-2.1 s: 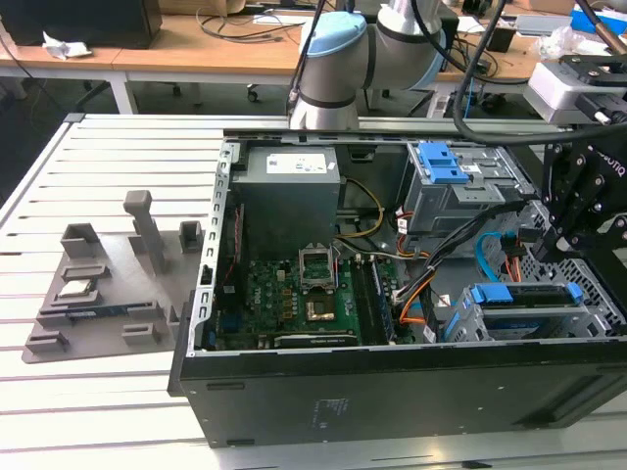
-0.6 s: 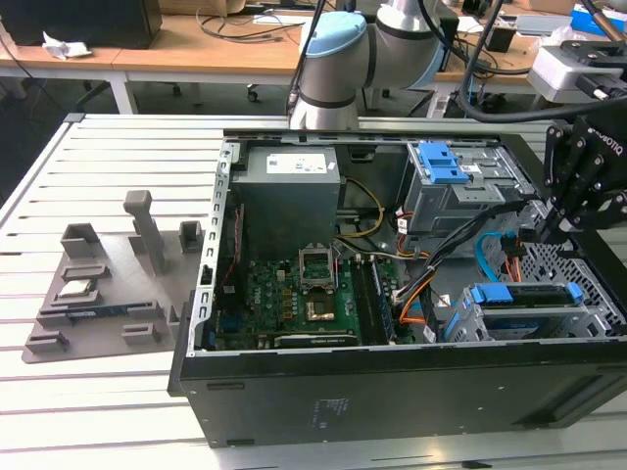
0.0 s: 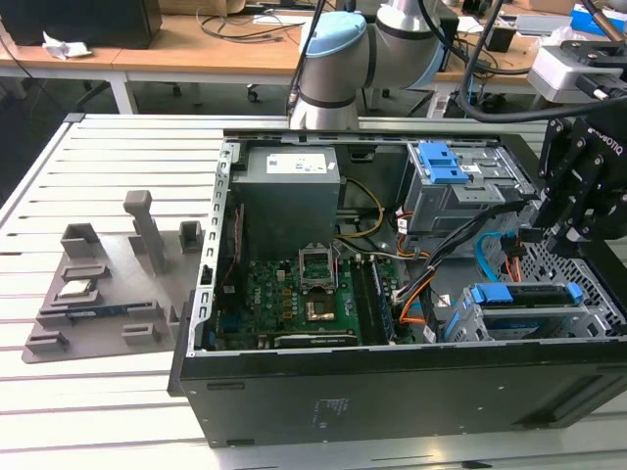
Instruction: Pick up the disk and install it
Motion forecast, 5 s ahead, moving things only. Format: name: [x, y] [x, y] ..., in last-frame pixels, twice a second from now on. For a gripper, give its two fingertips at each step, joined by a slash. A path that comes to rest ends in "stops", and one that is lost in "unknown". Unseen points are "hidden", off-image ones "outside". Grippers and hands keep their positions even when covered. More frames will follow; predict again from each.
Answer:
gripper: [532, 229]/[547, 252] [532, 228]/[547, 251] [527, 221]/[542, 243] [523, 216]/[537, 238] [519, 215]/[533, 236] [514, 219]/[527, 240] [515, 223]/[528, 244] [516, 228]/[530, 249] [519, 233]/[526, 245] [522, 237]/[524, 241] [524, 241]/[526, 245]

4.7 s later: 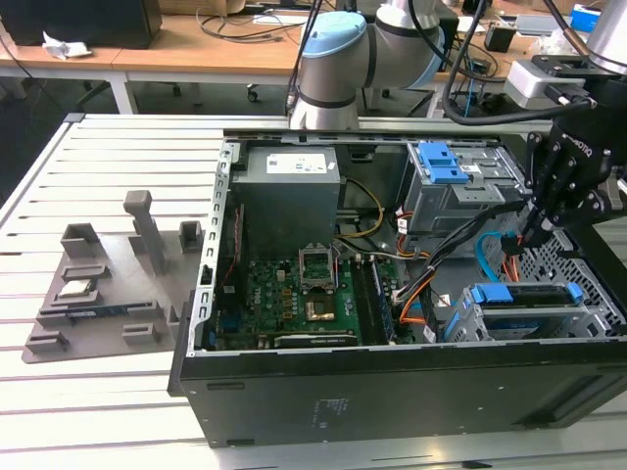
black power connector with multicoloured wires: [523, 244] [526, 248] [530, 254] [535, 263] [539, 271] [544, 280] [549, 289] [553, 296] [556, 303] stops
gripper: [522, 237]/[525, 242] [526, 244]/[528, 249] [528, 248]/[530, 252] [530, 253]/[533, 258] [537, 266]/[540, 271] [546, 282]/[549, 288] [551, 293]/[554, 298] [555, 302]/[559, 307] [557, 309]/[561, 315] stops

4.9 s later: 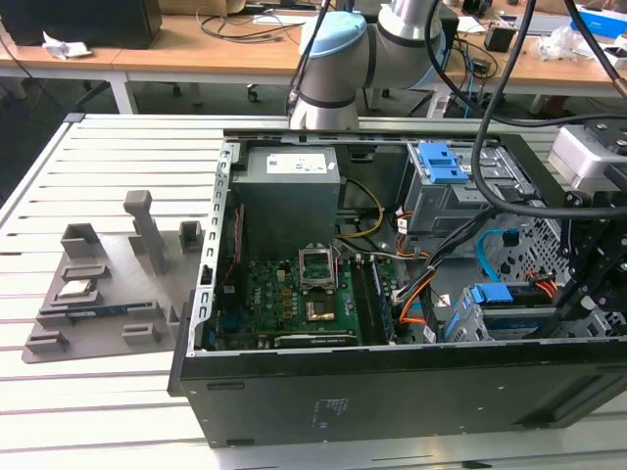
black power connector with multicoloured wires: [555, 303] [551, 295] [545, 287] [538, 279] stops
gripper: [556, 308]/[560, 314] [556, 301]/[559, 307] [547, 289]/[550, 294] [540, 281]/[543, 286] [538, 280]/[541, 285] [537, 279]/[540, 284] [537, 279]/[540, 284] [538, 280]/[541, 285] [536, 283]/[539, 288] [534, 283]/[537, 289] [535, 273]/[545, 289]

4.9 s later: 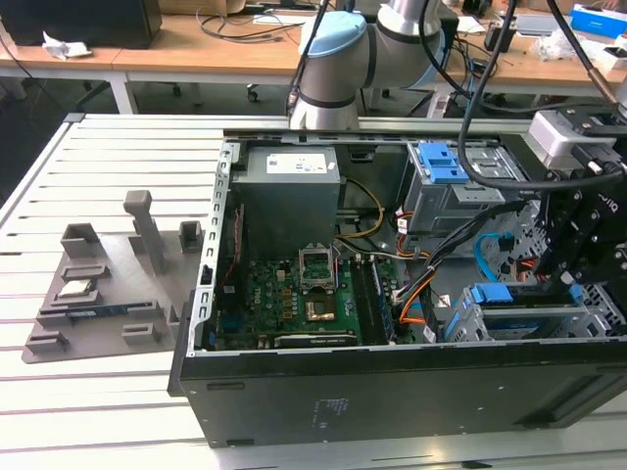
gripper: [532, 277]/[542, 293] [546, 259]/[556, 275] [554, 258]/[556, 262] [555, 256]/[555, 257] [555, 256]/[555, 257] [555, 256]/[555, 257] [554, 255]/[556, 258] [548, 246]/[562, 266] [535, 231]/[547, 250] [505, 225]/[516, 243] [490, 231]/[500, 250]

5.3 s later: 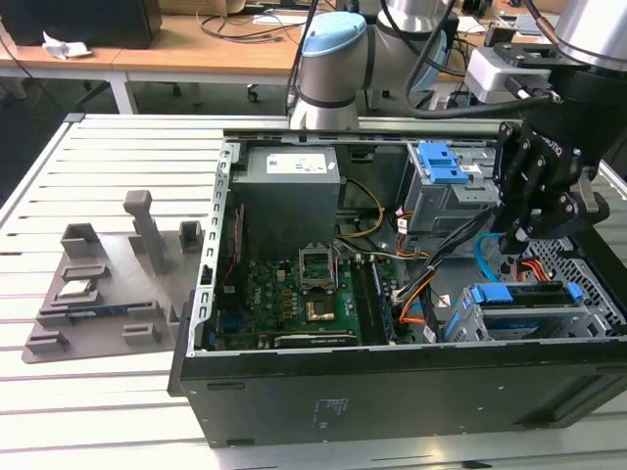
blue SATA data cable: [488, 251] [488, 251] [489, 251] [491, 253] [495, 260] [501, 262] [505, 263] stops
gripper: [490, 234]/[500, 253] [490, 235]/[500, 253] [494, 242]/[496, 247] [496, 248]/[499, 253] [507, 266]/[510, 271] [518, 275]/[521, 280] [519, 278]/[522, 283] [524, 278]/[527, 284] [523, 280]/[526, 286] stops

